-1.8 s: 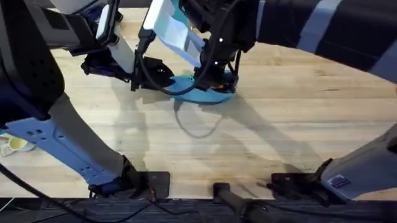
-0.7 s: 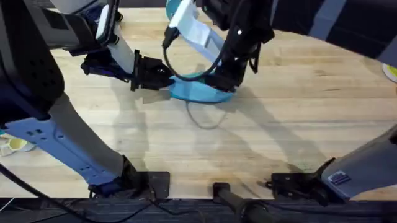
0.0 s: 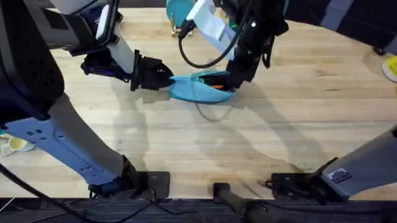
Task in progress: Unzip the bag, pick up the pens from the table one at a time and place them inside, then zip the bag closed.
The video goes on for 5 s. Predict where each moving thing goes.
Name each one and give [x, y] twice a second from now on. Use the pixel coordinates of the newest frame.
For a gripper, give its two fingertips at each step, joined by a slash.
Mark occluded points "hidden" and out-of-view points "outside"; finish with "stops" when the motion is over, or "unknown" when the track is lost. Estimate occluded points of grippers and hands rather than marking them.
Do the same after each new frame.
robot's right gripper: [233, 83]/[233, 83] [227, 86]/[245, 65] [227, 78]/[252, 59] [250, 67]/[280, 52] [242, 69]/[271, 61] [212, 62]/[234, 63] [206, 64]/[225, 69] [200, 71]/[218, 79] [201, 82]/[218, 89] [200, 79]/[216, 86] [198, 79]/[215, 87]

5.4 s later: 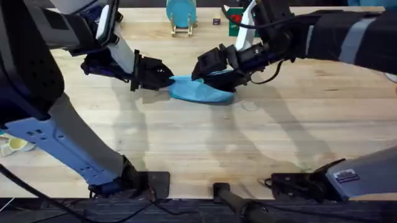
robot's right gripper: [194, 77]/[211, 86] [188, 73]/[206, 83] [183, 72]/[201, 82] [179, 62]/[193, 75] [174, 51]/[187, 62] [174, 42]/[187, 48] [194, 64]/[213, 61] [201, 62]/[222, 44] [212, 71]/[226, 42] [210, 78]/[215, 42] [206, 92]/[206, 56]

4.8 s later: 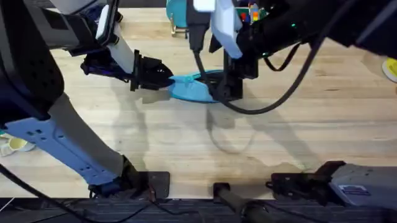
robot's right gripper: [209, 88]/[209, 53] [203, 95]/[202, 63] [196, 92]/[195, 63] [190, 94]/[188, 67] [188, 94]/[186, 69] [188, 94]/[187, 70] [186, 90]/[185, 71] [187, 79]/[187, 78] [189, 77]/[189, 77] [196, 85]/[196, 85] [210, 83]/[210, 83]

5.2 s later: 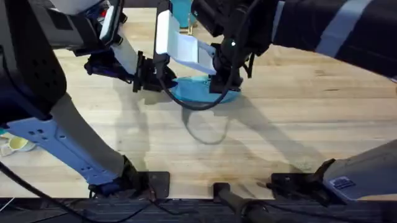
robot's right gripper: [213, 86]/[213, 86] [231, 83]/[231, 83] [242, 82]/[242, 82] [247, 80]/[247, 80] [251, 87]/[251, 87] [253, 85]/[253, 85] [253, 94]/[253, 94] [251, 90]/[251, 90] [253, 91]/[254, 91] [269, 93]/[269, 92] [274, 91]/[274, 91]

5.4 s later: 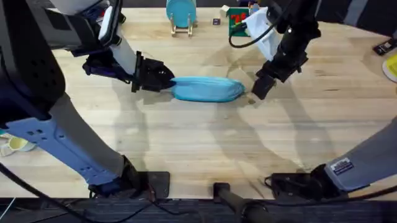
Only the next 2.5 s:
robot's left gripper: [175, 80]/[175, 81] [175, 80]/[175, 81] [175, 81]/[175, 81] [174, 71]/[173, 95] [174, 70]/[172, 94] [160, 62]/[158, 85]
robot's right gripper: [262, 96]/[281, 81] [265, 86]/[287, 68] [260, 82]/[286, 58] stops

